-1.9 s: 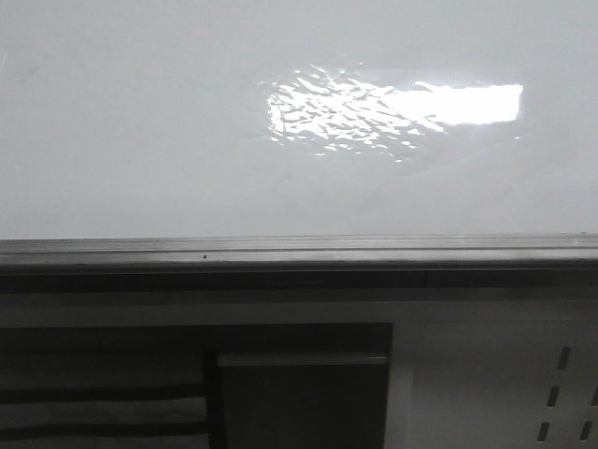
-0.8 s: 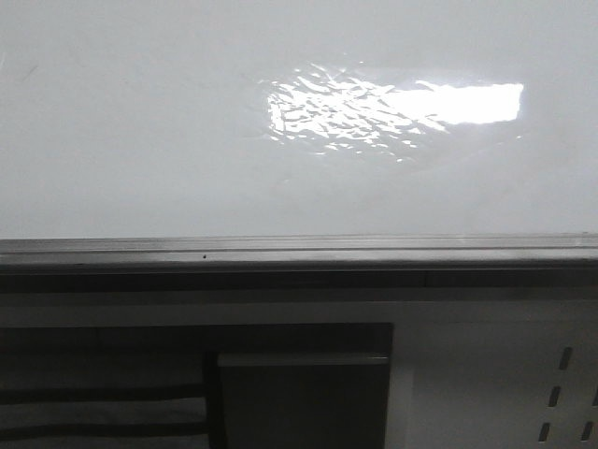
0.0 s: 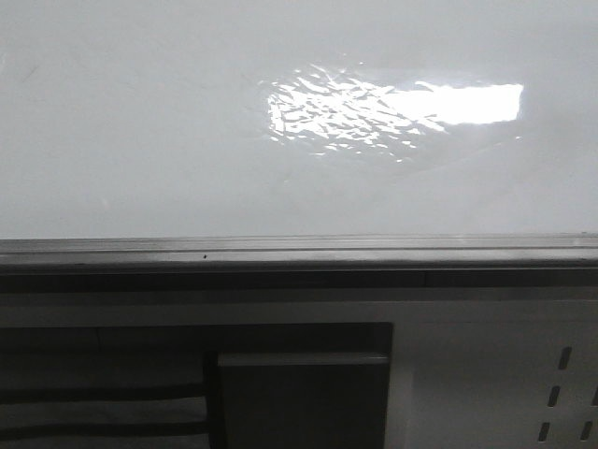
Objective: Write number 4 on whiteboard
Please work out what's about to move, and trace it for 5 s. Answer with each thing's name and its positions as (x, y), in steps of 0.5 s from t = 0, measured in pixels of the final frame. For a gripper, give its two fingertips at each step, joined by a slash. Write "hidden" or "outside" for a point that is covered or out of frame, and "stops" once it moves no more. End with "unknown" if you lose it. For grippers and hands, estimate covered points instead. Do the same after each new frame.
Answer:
white marker with taped red magnet: hidden hidden hidden hidden hidden hidden hidden (11, 34) (88, 9) (203, 7) (249, 9)

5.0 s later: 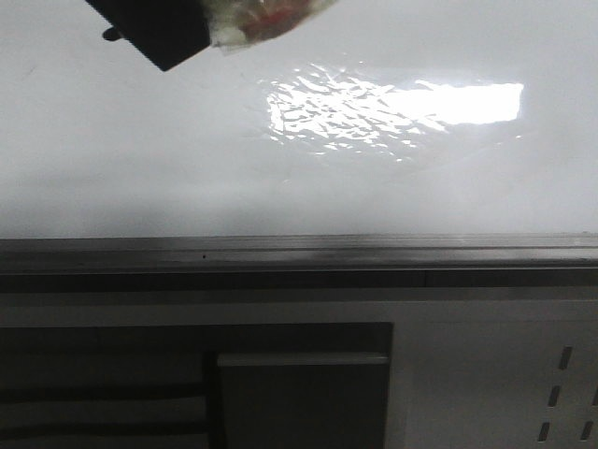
white marker with taped red magnet: (249, 9) (247, 9) (315, 5) (466, 23) (430, 25) (394, 40) (431, 80) (392, 42) (385, 63) (368, 28) (364, 19)
robot's left gripper: outside outside/(228, 0) outside outside outside outside outside outside outside outside outside
robot's right gripper: outside outside outside outside outside (389, 27)/(401, 30) (387, 104)/(399, 107) (412, 21)/(424, 24) (408, 106)/(417, 105) outside outside

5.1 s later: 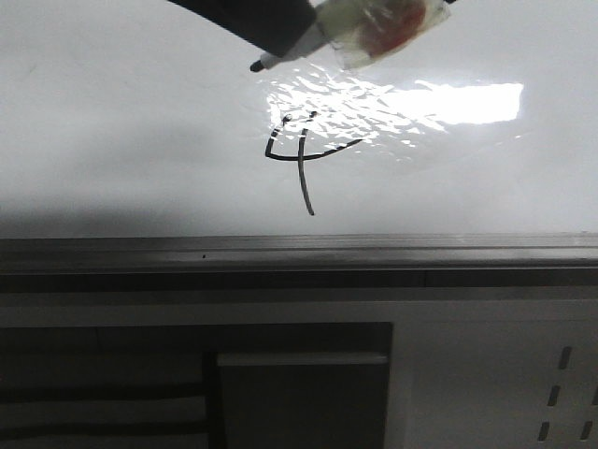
white marker with taped red magnet: (364, 19) (366, 19) (367, 18) (337, 14) (211, 1) hidden hidden (9, 73) (9, 79) (13, 67) (13, 67)
robot's left gripper: outside (357, 23)/(365, 37) (359, 29)/(361, 34) (362, 25)/(364, 29) outside outside outside (5, 117)/(17, 116) outside/(34, 108) outside outside

